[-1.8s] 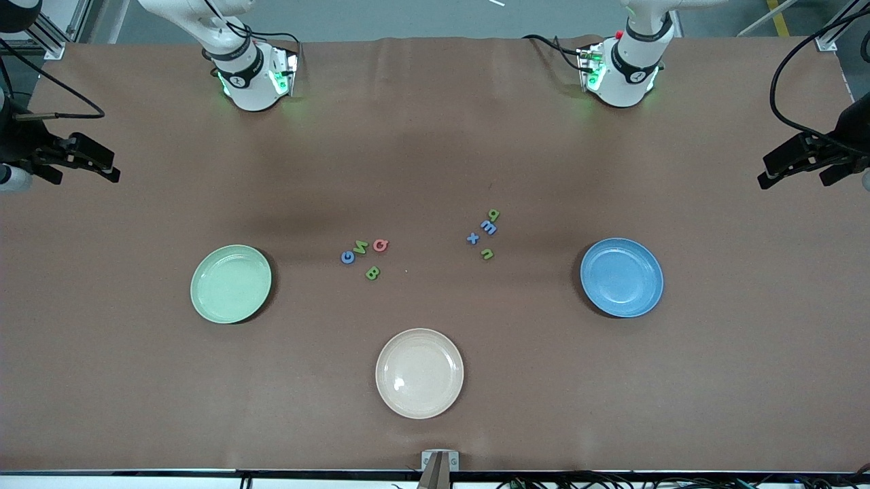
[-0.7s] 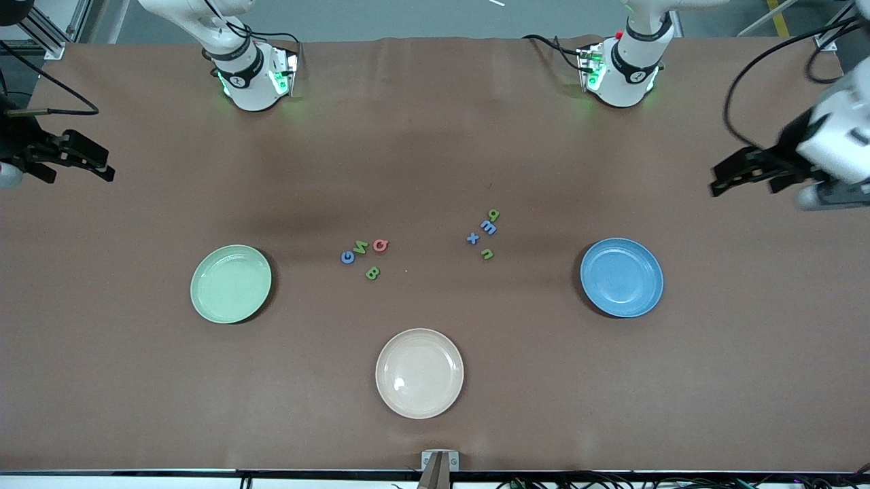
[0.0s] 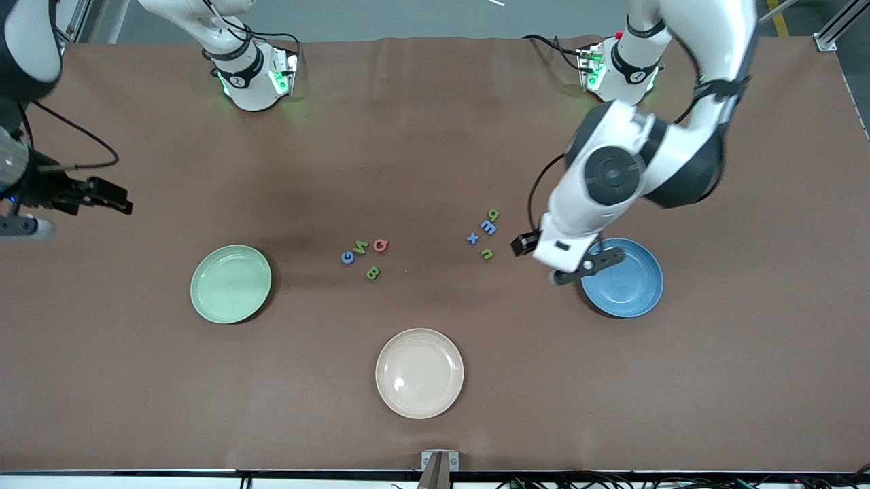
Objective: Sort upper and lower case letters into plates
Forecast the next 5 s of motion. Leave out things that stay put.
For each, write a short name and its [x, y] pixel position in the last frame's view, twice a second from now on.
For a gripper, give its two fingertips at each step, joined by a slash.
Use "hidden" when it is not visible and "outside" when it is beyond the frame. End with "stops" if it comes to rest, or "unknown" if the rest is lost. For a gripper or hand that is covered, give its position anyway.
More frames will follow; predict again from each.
robot's left gripper: [523, 251]/[563, 235] [482, 266]/[515, 248] [473, 268]/[504, 252] [475, 263]/[504, 248] [473, 257]/[498, 244] [475, 255]/[497, 245] [475, 257]/[492, 249] [480, 256]/[488, 251] [492, 260]/[501, 256] [565, 260]/[576, 256] [622, 263]/[632, 261]
robot's right gripper: [81, 211]/[130, 210] [109, 238]/[152, 243] [211, 249]/[246, 267] [283, 253]/[309, 277] [319, 251]/[341, 275] [320, 249]/[341, 274] [332, 246]/[352, 271] [337, 246]/[355, 269] [342, 247]/[358, 267] [346, 253]/[354, 263] [312, 256]/[322, 266]

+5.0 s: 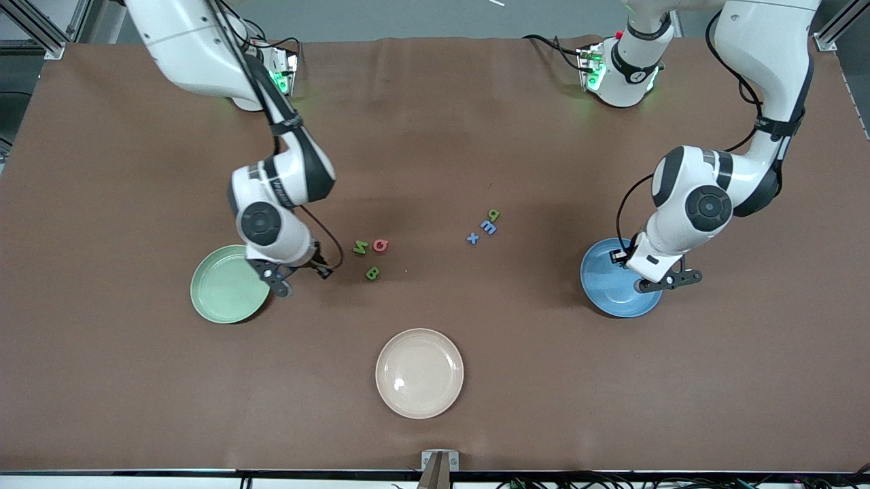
robot's left gripper: [622, 263]/[632, 261] [636, 268]/[646, 267] [630, 273]/[641, 272] [630, 273]/[640, 272] [628, 273]/[641, 272] [597, 270]/[634, 270] [514, 251]/[551, 255] [456, 234]/[491, 243] [457, 232]/[489, 243] [460, 233]/[485, 241] [460, 232]/[481, 239]
robot's right gripper: [312, 256]/[322, 266] [242, 259]/[253, 267] [231, 258]/[242, 263] [234, 261]/[245, 267] [236, 260]/[247, 266] [219, 256]/[248, 270] [266, 256]/[296, 273] [323, 251]/[348, 274] [339, 238]/[355, 267] [352, 236]/[366, 263] [357, 238]/[368, 260]

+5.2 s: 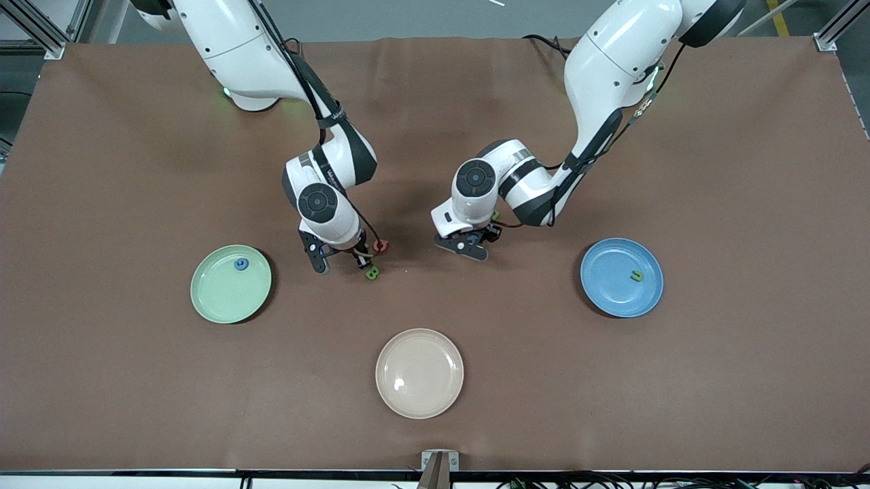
robot's left gripper: [461, 232]/[481, 239] [465, 234]/[477, 238] [468, 237]/[477, 240] [515, 252]/[525, 254] [588, 259]/[599, 259] [626, 256]/[636, 256] [628, 261]/[638, 261] [629, 262]/[639, 262] [625, 258]/[634, 259] [622, 262]/[639, 264] [585, 260]/[624, 269]
robot's right gripper: [359, 241]/[367, 259] [359, 243]/[366, 256] [339, 255]/[347, 267] [281, 266]/[292, 277] [232, 272]/[245, 280] [208, 273]/[221, 280] [210, 275]/[223, 282] [213, 274]/[226, 281] [205, 271]/[229, 285] [242, 266]/[268, 288] [305, 261]/[328, 288]

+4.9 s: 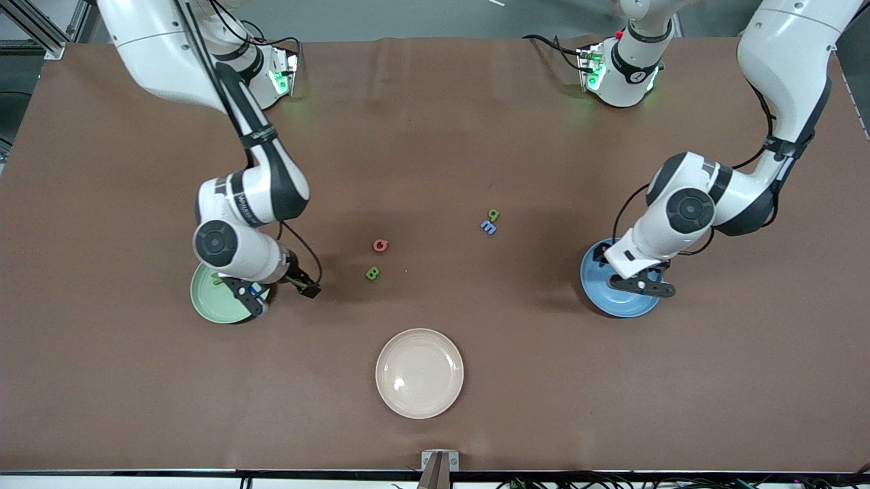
robot's left gripper: [602, 264]/[638, 270] [530, 243]/[567, 256] [481, 223]/[512, 241] [471, 220]/[498, 235] [477, 224]/[498, 236] [483, 228]/[495, 235] [488, 233]/[501, 240] [550, 255]/[566, 262] [612, 266]/[628, 272] [609, 271]/[624, 278] [602, 263]/[616, 270]
robot's right gripper: [291, 261]/[315, 286] [333, 264]/[353, 290] [360, 260]/[385, 281] [361, 262]/[384, 279] [368, 269]/[377, 275] [359, 272]/[366, 278] [278, 285]/[288, 289] [242, 281]/[252, 284] [243, 275]/[253, 277] stops

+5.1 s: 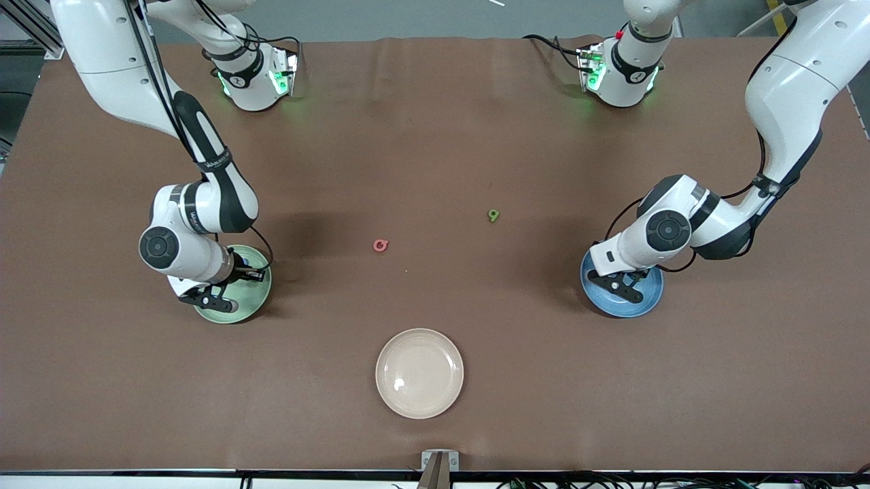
robot's left gripper: [602, 263]/[616, 270] [599, 263]/[623, 274] [575, 252]/[613, 263] [517, 234]/[555, 234] [480, 225]/[516, 227] [470, 212]/[503, 215] [476, 212]/[508, 215] [480, 214]/[503, 216] [483, 215]/[499, 216] stops
robot's right gripper: [249, 275]/[259, 277] [245, 276]/[264, 280] [270, 262]/[304, 276] [346, 247]/[374, 267] [369, 243]/[394, 262] [376, 243]/[394, 257] [379, 242]/[395, 254] [383, 244]/[393, 252] [332, 257]/[344, 265] [246, 280]/[260, 284] [219, 290]/[231, 292]

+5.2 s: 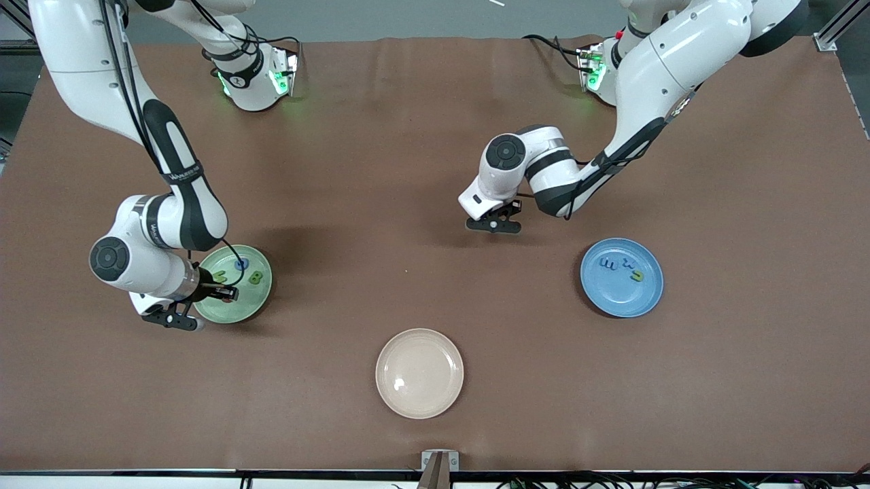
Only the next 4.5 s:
robot's left gripper: [485, 216]/[495, 217] [524, 242]/[535, 243] [588, 267]/[599, 270] [622, 280]/[634, 283] [620, 284]/[631, 287] [618, 285]/[629, 288] [613, 287]/[641, 295] [626, 283]/[665, 292] [635, 280]/[674, 288] [628, 275]/[667, 284]
robot's right gripper: [223, 294]/[236, 297] [224, 296]/[237, 299] [225, 295]/[237, 298] [217, 294]/[241, 299] [206, 290]/[240, 295] [166, 278]/[206, 280] [116, 257]/[163, 259] [94, 255]/[142, 257] [82, 254]/[130, 256] [70, 259]/[120, 260]

